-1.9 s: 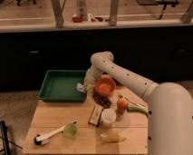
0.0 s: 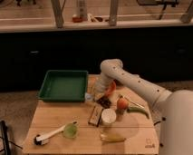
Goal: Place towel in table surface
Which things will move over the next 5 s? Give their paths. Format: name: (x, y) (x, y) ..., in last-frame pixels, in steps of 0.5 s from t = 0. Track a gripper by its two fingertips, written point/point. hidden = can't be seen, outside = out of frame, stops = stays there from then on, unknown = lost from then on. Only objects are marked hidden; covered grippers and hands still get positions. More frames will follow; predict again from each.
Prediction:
small blue-gray towel: (89, 97) (90, 100) (91, 102) (85, 104) (80, 107) (78, 110) (76, 112) (76, 112) (76, 113) (78, 114) (78, 114)
robot's right gripper: (95, 100)/(94, 99) (96, 101)/(95, 100) (97, 103)/(96, 102) (91, 105)/(90, 104) (85, 108)/(84, 107) (82, 111)/(81, 110) (81, 112)/(80, 111) (83, 116)/(77, 109) (86, 120)/(74, 105) stops

